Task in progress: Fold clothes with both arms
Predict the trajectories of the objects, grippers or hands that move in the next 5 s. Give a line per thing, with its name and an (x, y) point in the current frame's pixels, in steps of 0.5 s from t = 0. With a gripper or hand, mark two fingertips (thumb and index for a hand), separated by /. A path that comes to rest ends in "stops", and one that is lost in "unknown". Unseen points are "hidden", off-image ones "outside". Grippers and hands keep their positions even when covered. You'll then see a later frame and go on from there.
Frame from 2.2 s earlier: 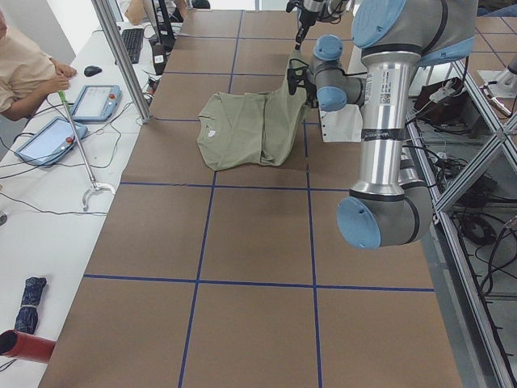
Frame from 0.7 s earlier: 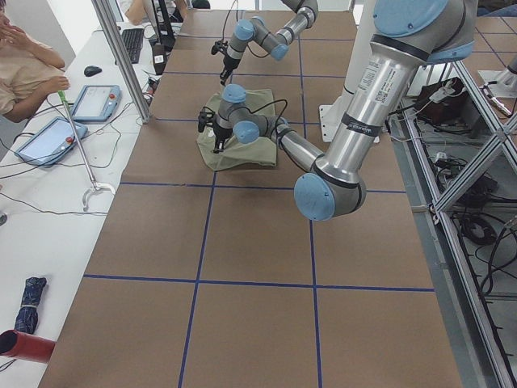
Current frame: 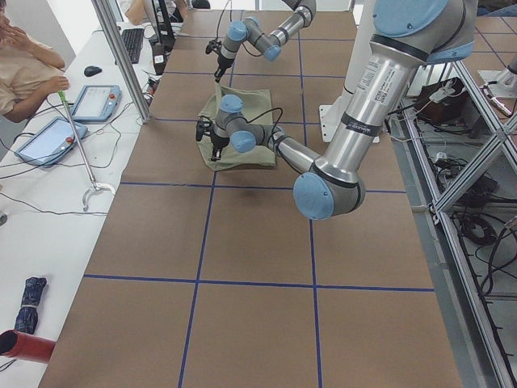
olive green shirt: (238, 129) (237, 129) (237, 129) (237, 129) (237, 129) (237, 129) (236, 130) (231, 134) (220, 144) (214, 147) (209, 150)
robot's left gripper: (214, 161)/(214, 160) (216, 156)/(218, 147) (241, 161)/(244, 144) (266, 168)/(266, 153) (270, 166)/(269, 156) (271, 165)/(271, 157) (271, 161)/(271, 160) (245, 172)/(245, 172) (189, 180)/(189, 179) (160, 184)/(161, 183) (160, 181)/(167, 169)
robot's right gripper: (217, 83)/(217, 82) (218, 87)/(221, 82) (220, 85)/(225, 76) (220, 85)/(225, 76) (220, 85)/(225, 76) (220, 85)/(225, 76) (220, 85)/(225, 76) (221, 86)/(225, 76) (221, 86)/(226, 77) (221, 87)/(226, 77) (222, 94)/(227, 85)

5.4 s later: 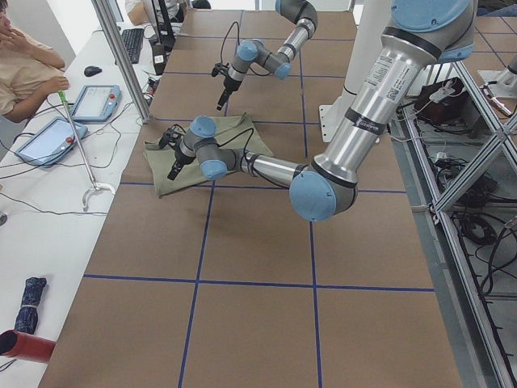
olive green shirt: (205, 153) (205, 153) (205, 153) (205, 153) (214, 147) (222, 141) (231, 136) (238, 132) (245, 128) stops
human hand on the right: (7, 30)/(2, 35) (13, 34)/(8, 40) (31, 47)/(30, 53) (56, 66)/(60, 71) (59, 69)/(64, 74) (61, 71)/(67, 76) (63, 74)/(69, 78) stops
robot's left gripper: (170, 178)/(180, 163) (173, 178)/(183, 163) (174, 179)/(183, 163) (174, 180)/(183, 164) (176, 180)/(185, 164) (177, 180)/(186, 164) stops
robot's right gripper: (219, 110)/(224, 102) (223, 119)/(228, 113) (226, 122)/(231, 116) (227, 122)/(231, 117) (229, 120)/(229, 120) (235, 115)/(235, 115) (266, 104)/(266, 104) (279, 99)/(279, 99) (280, 102)/(280, 97) (283, 111)/(278, 99) (283, 114)/(278, 103)

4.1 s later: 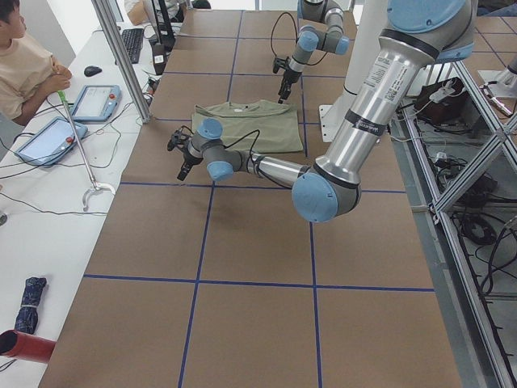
robot's left gripper: (180, 179)/(189, 163) (180, 179)/(189, 163) (181, 179)/(190, 163) (182, 179)/(190, 163) (182, 179)/(191, 163) (183, 179)/(191, 163) (183, 179)/(191, 163) (184, 179)/(192, 163) (184, 179)/(192, 163) (184, 179)/(192, 163) (189, 173)/(196, 156)
robot's right gripper: (279, 104)/(279, 97) (284, 112)/(278, 100) (282, 114)/(278, 106) (281, 112)/(279, 109) (282, 114)/(280, 109) (283, 114)/(281, 110) (282, 113)/(282, 113) (278, 109)/(278, 109) (280, 100)/(280, 100) (288, 103)/(288, 103) (281, 105)/(280, 97)

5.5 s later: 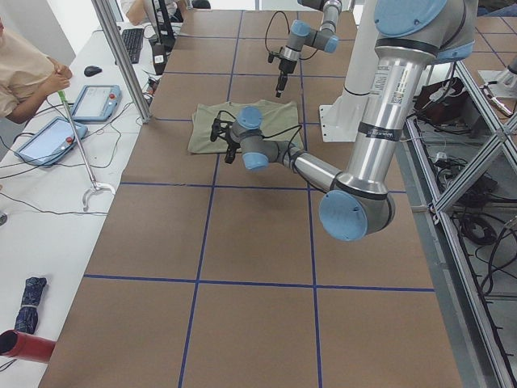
human hand on the left: (65, 76)/(69, 82) (64, 76)/(69, 81) (64, 75)/(68, 81) (64, 75)/(68, 81) (64, 75)/(68, 81) (47, 61)/(49, 62) (28, 44)/(28, 41) (8, 27)/(6, 19) (5, 24)/(2, 15) stops
robot's left gripper: (230, 159)/(234, 140) (276, 152)/(275, 134) (294, 153)/(288, 139) (298, 152)/(293, 138) (299, 151)/(293, 137) (300, 150)/(295, 136) (298, 146)/(295, 139) (296, 142)/(296, 141) stops
robot's right gripper: (277, 97)/(277, 92) (273, 91)/(276, 88) (273, 91)/(276, 88) (272, 91)/(275, 88) (272, 91)/(275, 88) (272, 91)/(275, 88) (272, 92)/(275, 88) (275, 98)/(282, 94) (280, 107)/(287, 101) (283, 110)/(289, 103) (283, 111)/(288, 105)

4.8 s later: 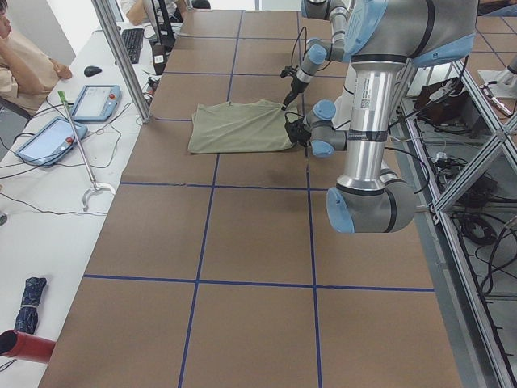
olive green shirt: (244, 127) (244, 127) (244, 127) (250, 126) (261, 124) (267, 124) (260, 127) (258, 128) (255, 130) stops
robot's left gripper: (295, 141)/(295, 140) (295, 141)/(295, 140) (295, 141)/(295, 140) (296, 136)/(296, 135) (312, 105)/(312, 104) (298, 102)/(298, 100) (269, 115)/(269, 114) (255, 129)/(255, 128) (246, 135)/(246, 134) (237, 134)/(237, 133) (233, 138)/(233, 136)
robot's right gripper: (283, 110)/(289, 104) (283, 111)/(288, 106) (284, 110)/(285, 108) (285, 105)/(285, 105) (296, 81)/(297, 81) (284, 80)/(284, 79) (261, 87)/(262, 87) (250, 97)/(251, 96) (239, 104)/(240, 103) (237, 103)/(237, 102) (233, 108)/(235, 105)

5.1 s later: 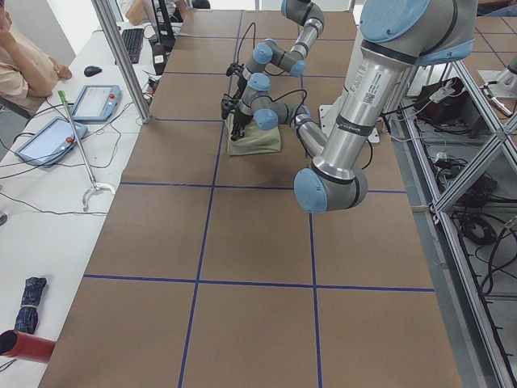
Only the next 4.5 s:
robot's left gripper: (233, 139)/(233, 136) (231, 143)/(233, 128) (231, 143)/(233, 127) (231, 143)/(233, 127) (231, 143)/(233, 127) (231, 143)/(233, 127) (233, 144)/(235, 128) (250, 143)/(250, 128) (268, 147)/(268, 133) (271, 143)/(271, 136)
robot's right gripper: (232, 108)/(235, 105) (229, 107)/(236, 99) (246, 118)/(250, 108) (251, 121)/(252, 110) (239, 116)/(240, 103) (218, 107)/(220, 94) stops

